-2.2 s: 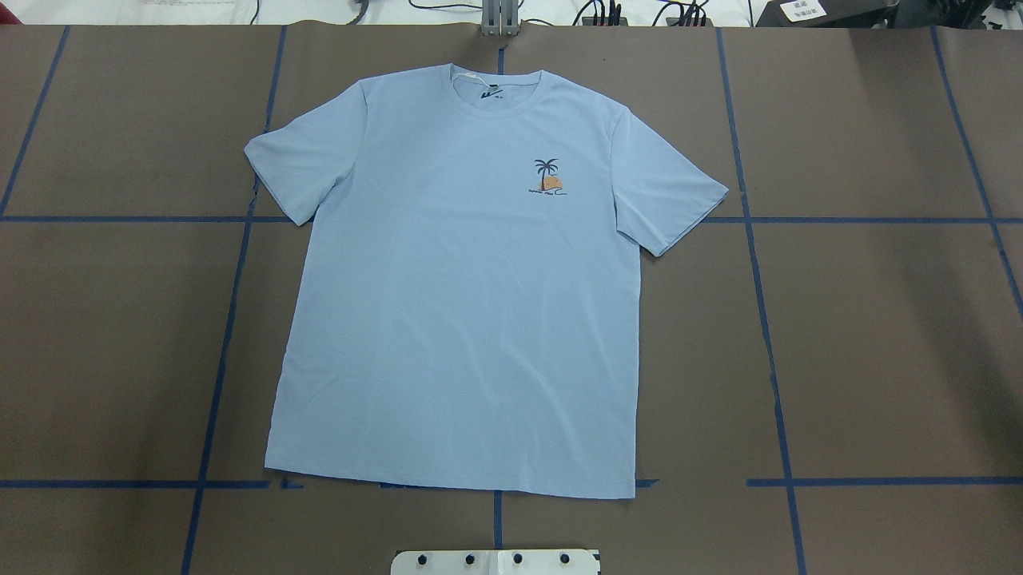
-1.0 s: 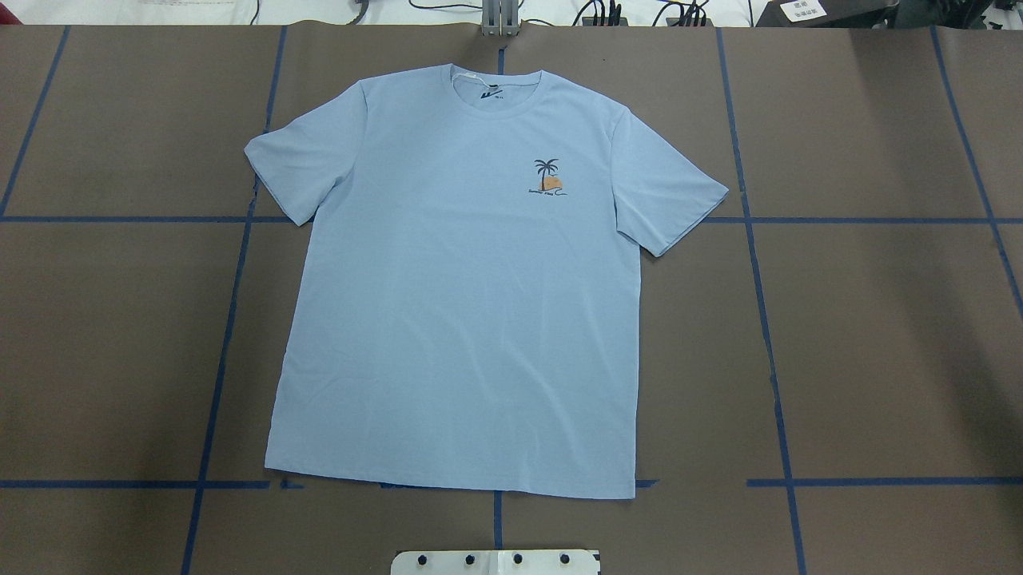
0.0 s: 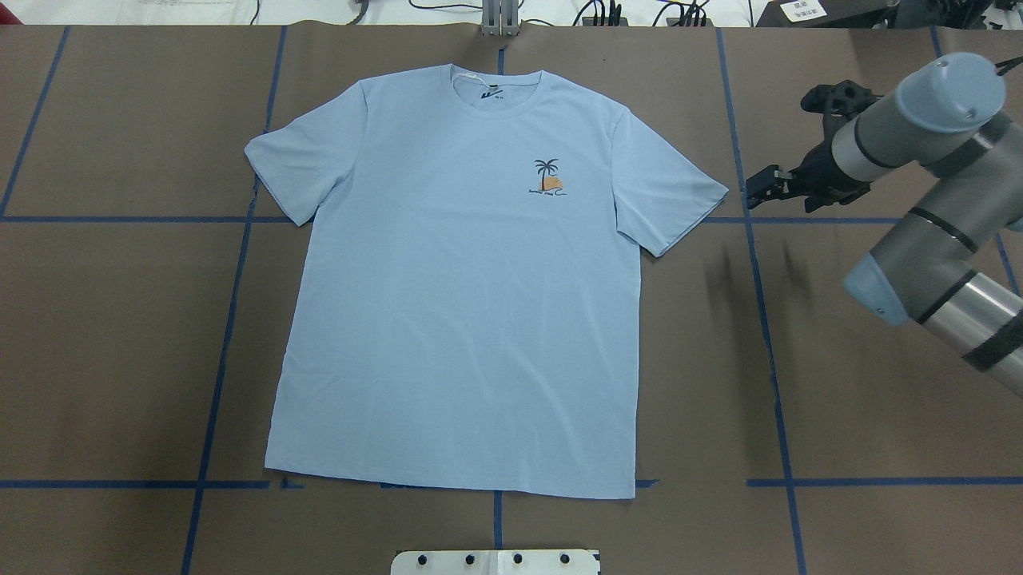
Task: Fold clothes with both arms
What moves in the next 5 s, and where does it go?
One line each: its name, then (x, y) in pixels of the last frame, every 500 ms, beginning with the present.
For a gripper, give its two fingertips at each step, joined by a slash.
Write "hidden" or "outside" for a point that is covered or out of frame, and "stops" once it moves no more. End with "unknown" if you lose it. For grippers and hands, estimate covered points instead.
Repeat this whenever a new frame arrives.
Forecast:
robot's left gripper: outside outside outside outside outside outside outside (110, 164)/(155, 160) (184, 148)/(226, 146) (223, 146)/(258, 144) (234, 149)/(261, 147)
robot's right gripper: (750, 204)/(803, 207) (698, 190)/(741, 196) (707, 190)/(723, 193) (674, 173)/(674, 173) (585, 164)/(585, 164) (537, 166)/(538, 166) (488, 171)/(533, 186) (540, 222)/(594, 240) (603, 264)/(656, 280) (610, 270)/(663, 286) (609, 272)/(662, 287)

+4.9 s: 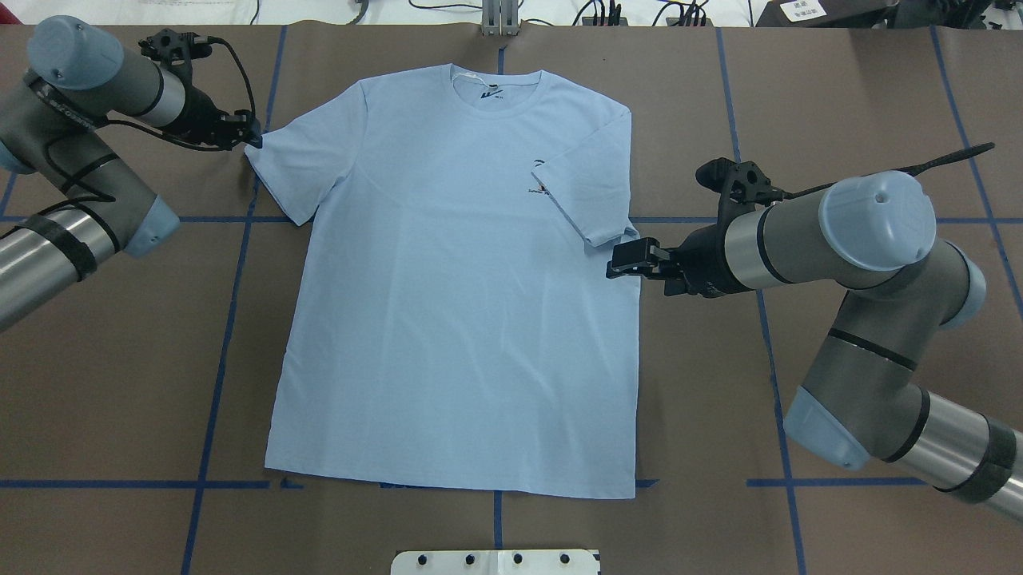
robot's left gripper: (232, 147)/(261, 145) (239, 154)/(263, 153) (250, 156)/(262, 155) (284, 143)/(285, 143) (360, 154)/(361, 154) (391, 146)/(391, 146) (394, 156)/(421, 146) (372, 222)/(405, 209) (349, 256)/(383, 240) stops
robot's right gripper: (609, 271)/(662, 287) (610, 272)/(663, 288) (610, 273)/(663, 288) (611, 272)/(664, 288) (611, 270)/(664, 287) (613, 270)/(666, 286) (612, 271)/(665, 288) (578, 317)/(629, 341) (579, 437)/(635, 465) (597, 488)/(648, 515) (610, 491)/(639, 507)

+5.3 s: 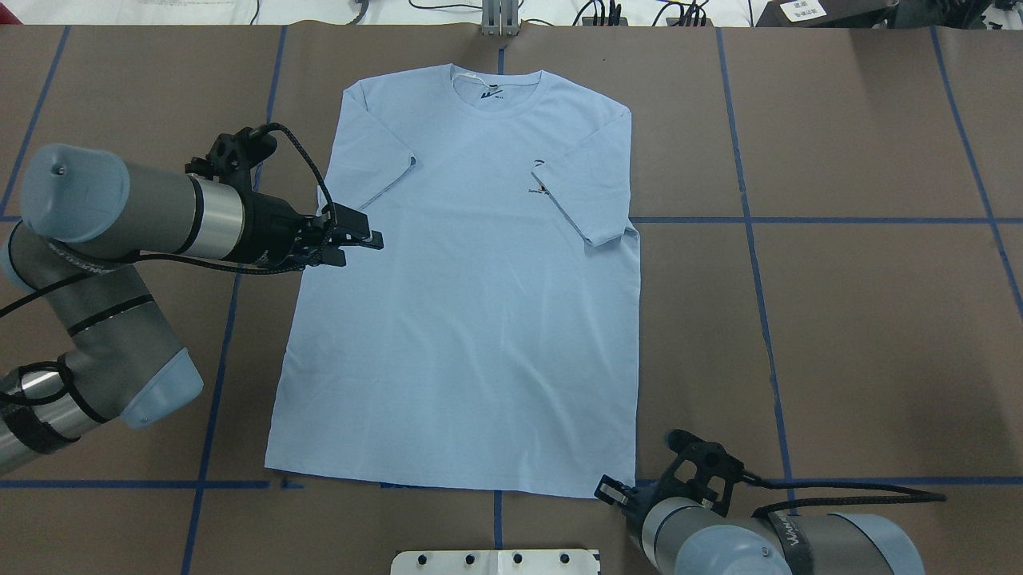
light blue T-shirt: (470, 287) (470, 287) (470, 287) (475, 290) (484, 295) (491, 297) (491, 297) (491, 297) (491, 297) (491, 297) (491, 313)
robot's left gripper: (347, 257)/(381, 241) (344, 258)/(378, 242) (342, 275)/(378, 257) (323, 361)/(362, 344) (306, 434)/(349, 420) (303, 476)/(347, 461) (295, 492)/(339, 478) (294, 500)/(329, 488) (294, 501)/(314, 494) (309, 502)/(309, 502) (313, 525)/(314, 525)
robot's right gripper: (619, 490)/(636, 500) (624, 486)/(638, 494) (631, 490)/(631, 491) (639, 488)/(640, 488) (670, 488)/(670, 489) (682, 488)/(683, 488) stops

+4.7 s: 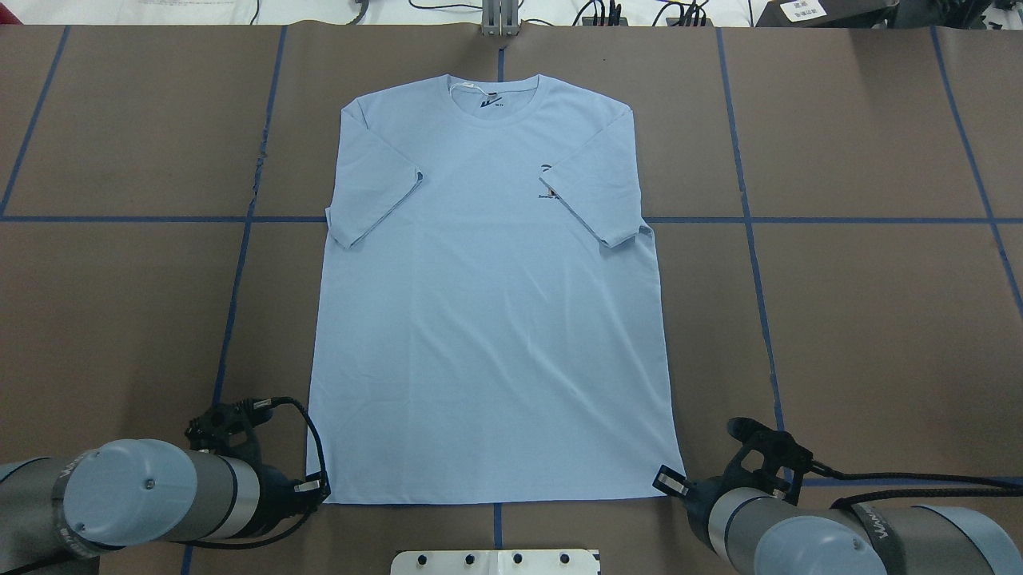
light blue T-shirt: (491, 297) (491, 327) (490, 322) (485, 267) (481, 239) (477, 224) (478, 217) stops
robot's left gripper: (313, 505)/(313, 504) (304, 553)/(304, 553) (319, 515)/(319, 515) (320, 339)/(320, 339) (298, 225)/(298, 225) (306, 176)/(307, 176) (312, 166)/(312, 165) (312, 167)/(312, 167) (310, 166)/(310, 165) (307, 164)/(316, 160) (322, 160)/(333, 155)
robot's right gripper: (680, 486)/(681, 486) (701, 502)/(701, 502) (691, 450)/(692, 451) (669, 313)/(670, 314) (655, 216)/(655, 216) (636, 161)/(637, 161) (623, 140)/(624, 140) (619, 129)/(620, 129) (616, 124)/(617, 124) (607, 117)/(621, 124) (620, 138)/(639, 148)

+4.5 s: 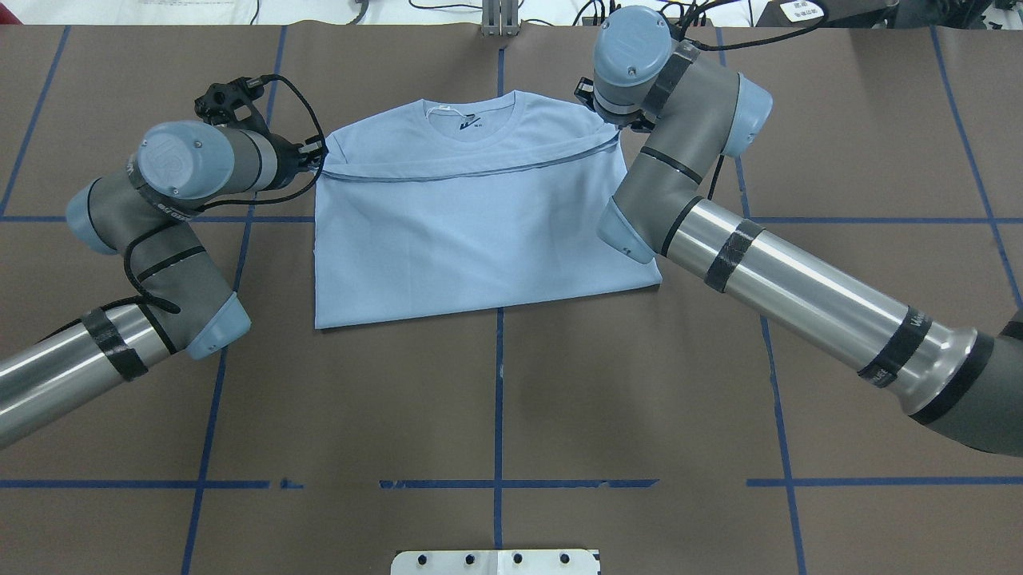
light blue T-shirt: (478, 212) (478, 212) (478, 212) (478, 212) (478, 212) (478, 212) (478, 212) (505, 251) (545, 309) (580, 392) (587, 409)
robot's left gripper: (307, 165)/(315, 161) (320, 160)/(331, 155) (319, 149)/(331, 142) (315, 146)/(327, 140) (316, 148)/(328, 142) (316, 148)/(328, 142) (316, 148)/(328, 142) (321, 145)/(333, 139) (338, 173)/(351, 166) (355, 233)/(367, 224) (362, 316)/(378, 302)
robot's right gripper: (608, 118)/(620, 124) (616, 133)/(634, 142) (642, 199)/(666, 215) (644, 241)/(674, 260) (640, 257)/(671, 277) (637, 269)/(667, 288) (644, 276)/(655, 282) (659, 298)/(660, 299) (681, 475)/(682, 475) outside (669, 558)/outside

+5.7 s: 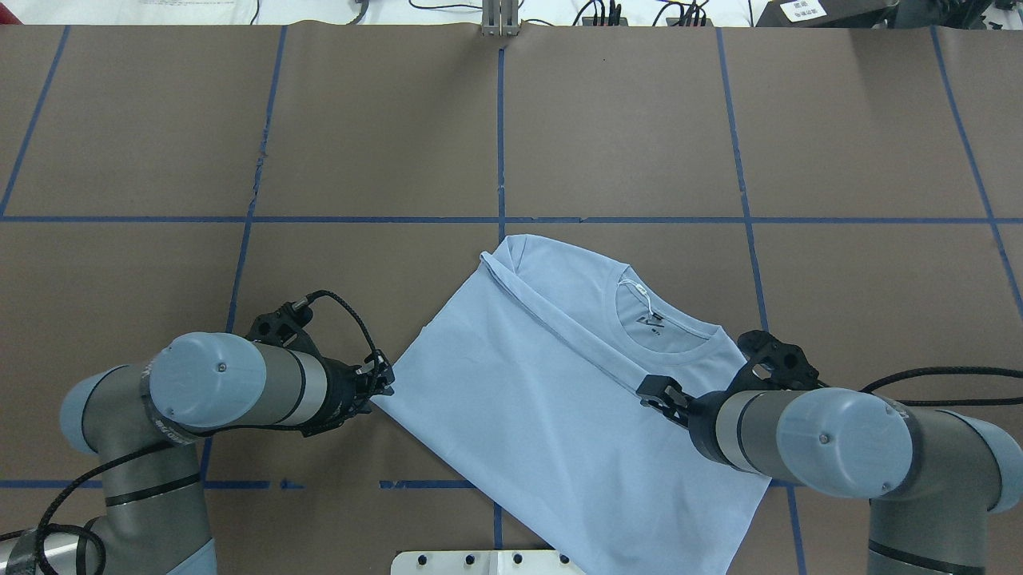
light blue T-shirt: (587, 409) (587, 409) (587, 409) (587, 409) (587, 408) (573, 389) (552, 358) (529, 309) (523, 298) stops
robot's left gripper: (370, 405)/(390, 388) (372, 414)/(392, 398) (372, 413)/(391, 398) (373, 410)/(389, 398) (378, 389)/(378, 389) (377, 324)/(378, 324) (393, 219)/(393, 218) (416, 145)/(417, 145) (419, 134)/(426, 129) (387, 156)/(408, 142) (370, 170)/(391, 156)
robot's right gripper: (648, 401)/(701, 441) (641, 389)/(693, 429) (641, 388)/(694, 428) (641, 388)/(693, 428) (641, 389)/(694, 429) (641, 388)/(694, 428) (641, 385)/(693, 425) (640, 382)/(692, 422) (622, 367)/(673, 407) (571, 376)/(624, 411) (557, 424)/(622, 431)

